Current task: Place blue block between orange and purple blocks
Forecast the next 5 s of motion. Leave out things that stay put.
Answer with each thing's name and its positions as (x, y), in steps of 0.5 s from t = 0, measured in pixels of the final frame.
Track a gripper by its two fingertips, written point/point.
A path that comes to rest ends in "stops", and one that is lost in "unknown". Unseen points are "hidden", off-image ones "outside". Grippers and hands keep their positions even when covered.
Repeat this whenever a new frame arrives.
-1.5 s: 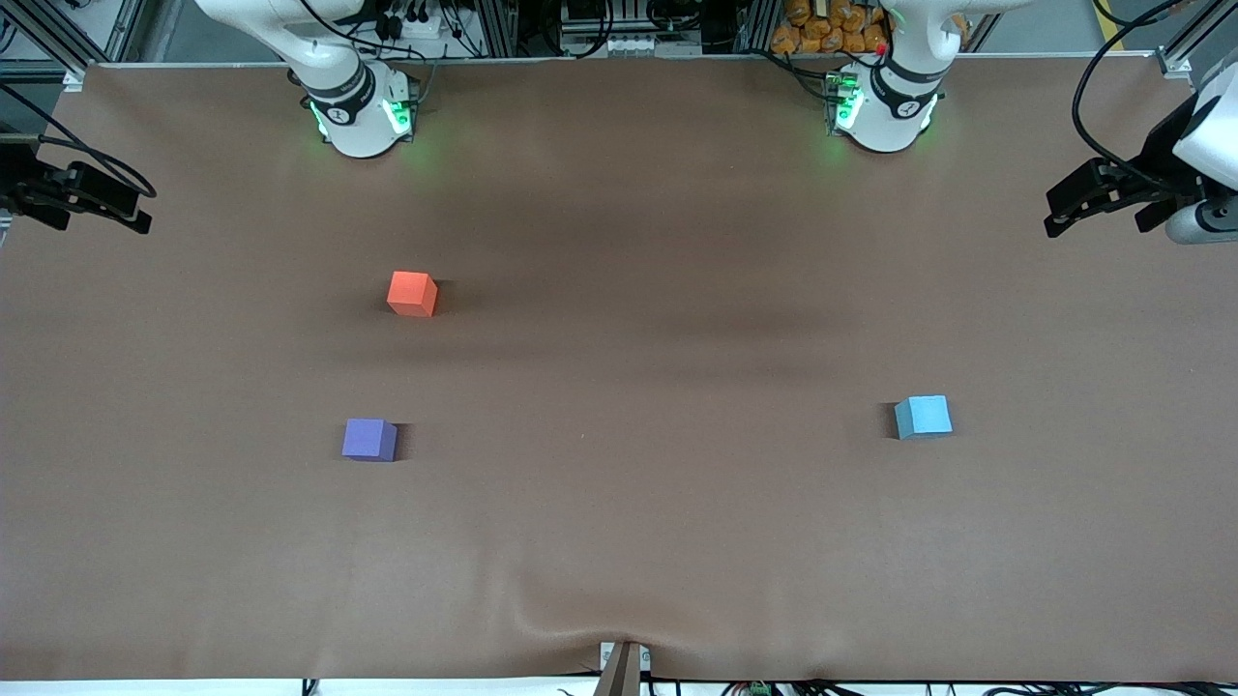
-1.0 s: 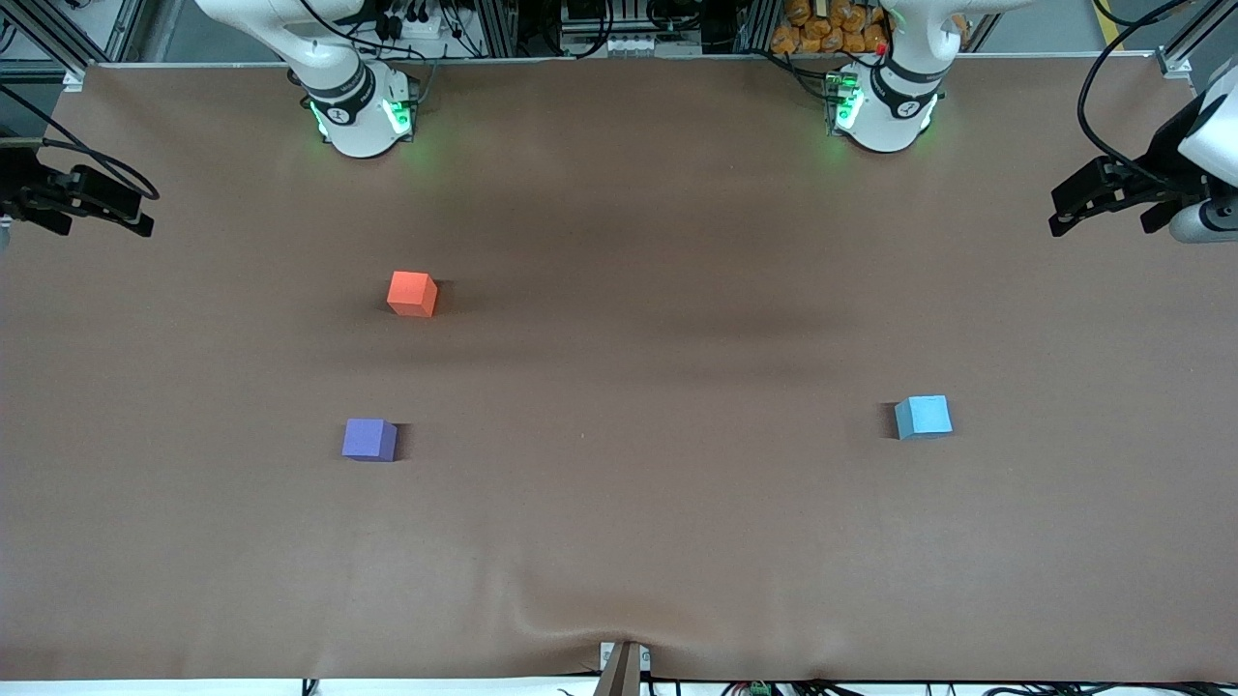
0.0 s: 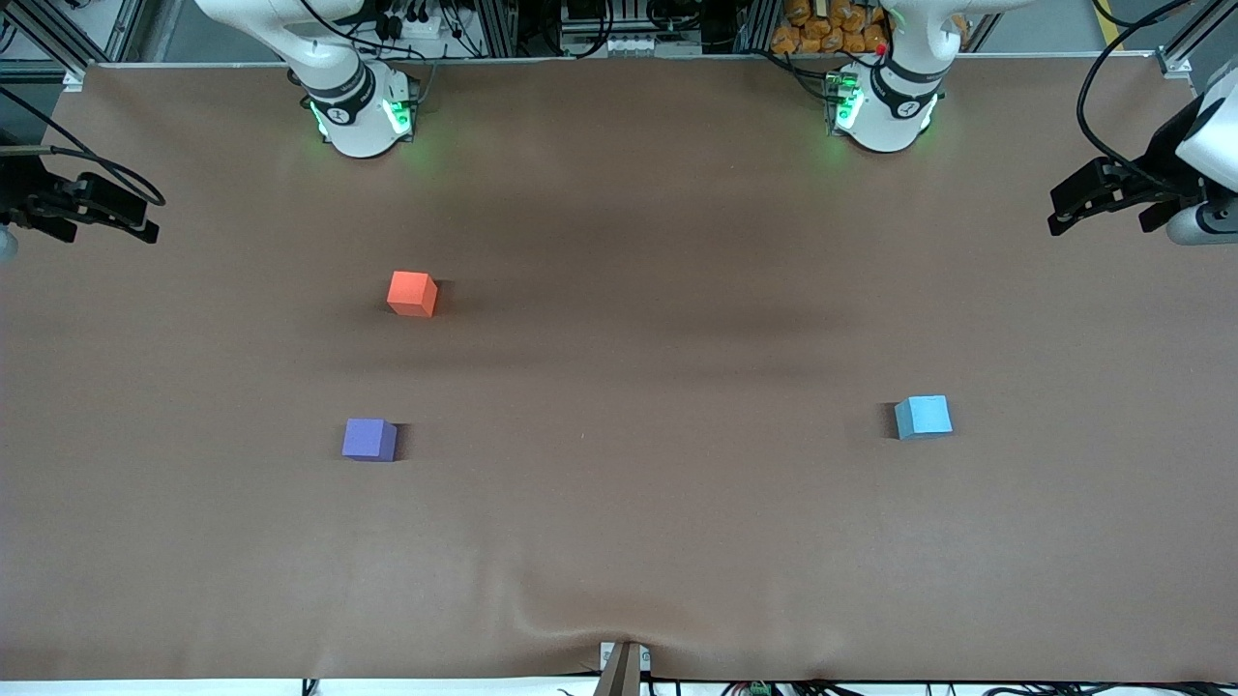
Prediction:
robot's left gripper: (1055, 229)/(1139, 224) (1055, 230)/(1139, 225) (1054, 233)/(1137, 228) (1054, 235)/(1137, 231) (1053, 236)/(1137, 231) (1040, 281)/(1116, 275) (993, 340)/(1060, 335) (951, 370)/(1012, 367) (925, 405)/(981, 404) (906, 422)/(958, 421) (898, 420)/(949, 420)

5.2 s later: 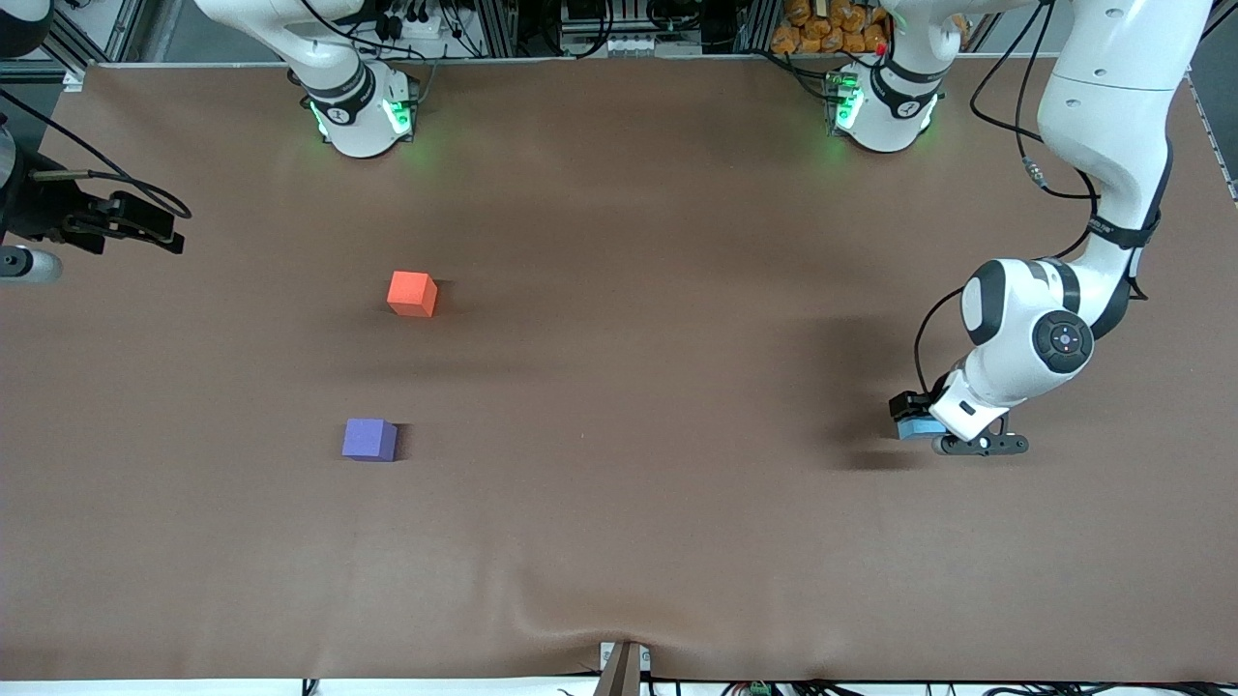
blue block: (923, 416) (919, 416) hidden hidden hidden (567, 348) stops
robot's left gripper: (898, 417)/(946, 416) (904, 416)/(936, 415) (812, 391)/(846, 396) (639, 346)/(675, 351) (560, 329)/(593, 330) (549, 346)/(585, 347) (560, 352)/(615, 349) (696, 358)/(765, 350) (885, 353)/(963, 346) (1008, 310)/(1089, 303) (1044, 279)/(1126, 270)
robot's right gripper: (106, 246)/(179, 246) (117, 249)/(190, 248) (154, 261)/(224, 256) (222, 277)/(285, 268) (262, 292)/(323, 281) (278, 297)/(339, 284) (281, 298)/(342, 285) (301, 301)/(362, 286) (380, 334)/(436, 317) (480, 331)/(535, 322) (528, 353)/(578, 346)

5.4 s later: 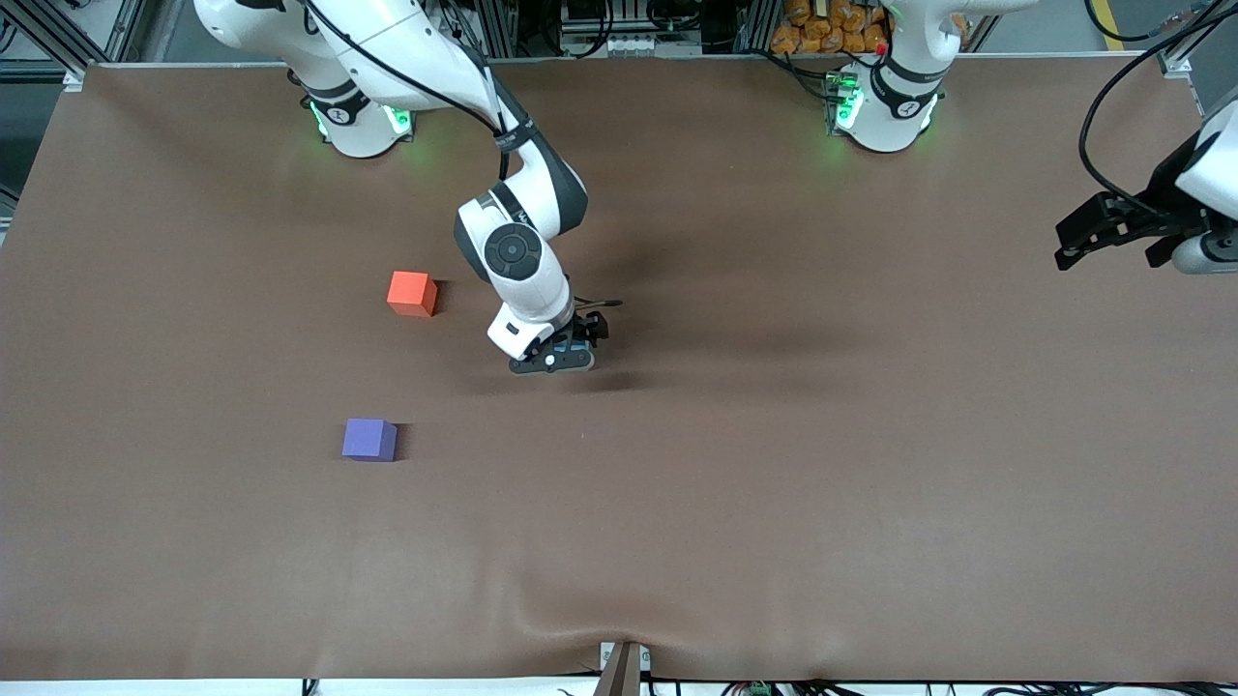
blue block: (567, 348) (567, 348) (562, 357) (530, 363) (459, 367) (364, 377) (307, 359) (305, 348) (326, 347) (347, 350) (363, 354)
robot's left gripper: (1062, 264)/(1145, 260) (1062, 260)/(1145, 258) (1061, 260)/(1144, 258) (1060, 260)/(1143, 258) (1054, 259)/(1137, 256) (1043, 258)/(1125, 257) stops
robot's right gripper: (542, 348)/(591, 343) (551, 350)/(582, 348) (551, 355)/(583, 355) (510, 362)/(545, 365) (440, 358)/(477, 363) (341, 374)/(378, 374) (275, 356)/(311, 353) (289, 346)/(323, 343) (304, 339)/(337, 340) (354, 349)/(386, 351) (369, 354)/(399, 359)

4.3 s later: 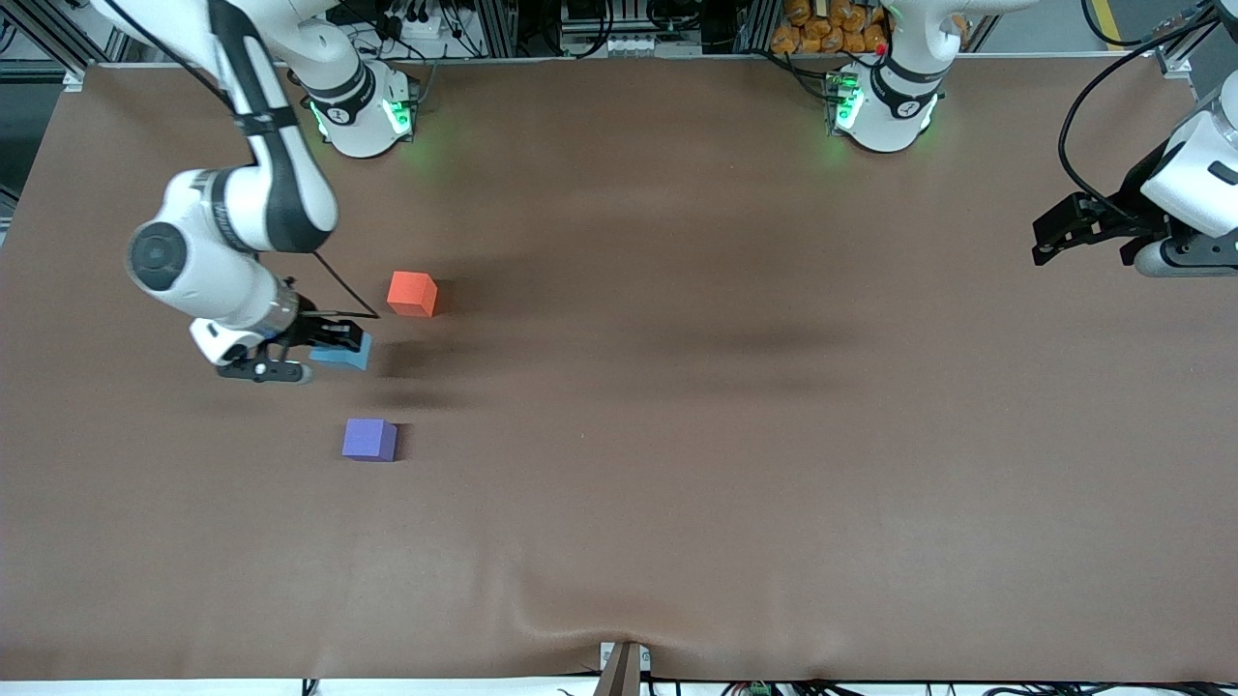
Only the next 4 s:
blue block: (340, 348) (356, 352) (372, 357) (388, 361) stops
robot's left gripper: (1039, 259)/(1120, 258) (1038, 260)/(1118, 259) (1037, 261)/(1117, 260) (1037, 261)/(1118, 260) (1040, 261)/(1120, 259) (1051, 243)/(1134, 241) (1066, 216)/(1151, 213) (1078, 210)/(1163, 205) (1079, 209)/(1163, 205)
robot's right gripper: (325, 344)/(357, 346) (364, 355)/(396, 358) (371, 354)/(401, 359) (366, 357)/(405, 362) (328, 358)/(379, 365) (228, 324)/(287, 327) (135, 262)/(205, 259) (68, 217)/(141, 213) (53, 211)/(127, 214)

